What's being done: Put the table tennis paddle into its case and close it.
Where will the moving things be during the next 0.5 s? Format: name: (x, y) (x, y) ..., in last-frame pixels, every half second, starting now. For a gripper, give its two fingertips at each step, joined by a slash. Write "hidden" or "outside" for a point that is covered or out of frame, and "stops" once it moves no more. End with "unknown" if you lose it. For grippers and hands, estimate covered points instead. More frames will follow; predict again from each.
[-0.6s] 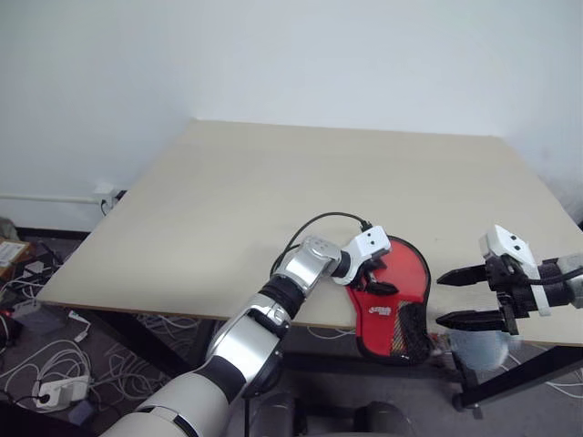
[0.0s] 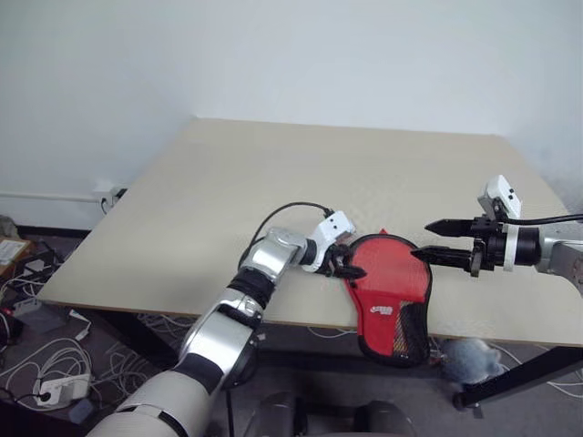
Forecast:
left gripper: (367, 274)/(353, 251) (296, 273)/(282, 248)
right gripper: (410, 252)/(424, 228) (397, 260)/(414, 236)

